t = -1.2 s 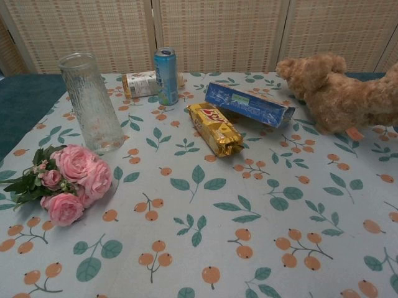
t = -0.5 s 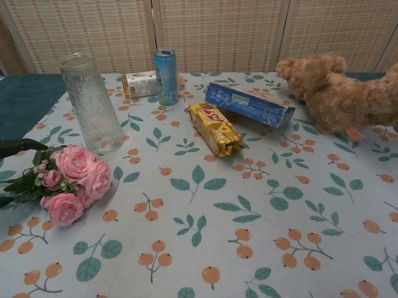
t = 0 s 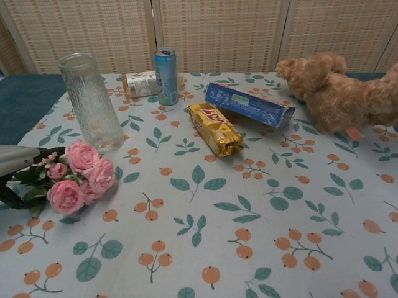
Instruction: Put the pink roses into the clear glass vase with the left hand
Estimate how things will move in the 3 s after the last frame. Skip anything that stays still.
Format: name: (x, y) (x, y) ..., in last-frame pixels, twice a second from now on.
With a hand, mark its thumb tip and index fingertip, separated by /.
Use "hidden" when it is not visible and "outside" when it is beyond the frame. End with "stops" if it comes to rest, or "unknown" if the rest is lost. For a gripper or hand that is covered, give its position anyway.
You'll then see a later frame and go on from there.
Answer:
pink rose bouquet: (66, 178) (78, 165) (14, 39) (26, 25) (74, 22) (83, 22) (85, 24)
left robot hand: (66, 151)/(37, 201) (75, 148)/(60, 188) outside outside outside outside (80, 26)/(81, 14)

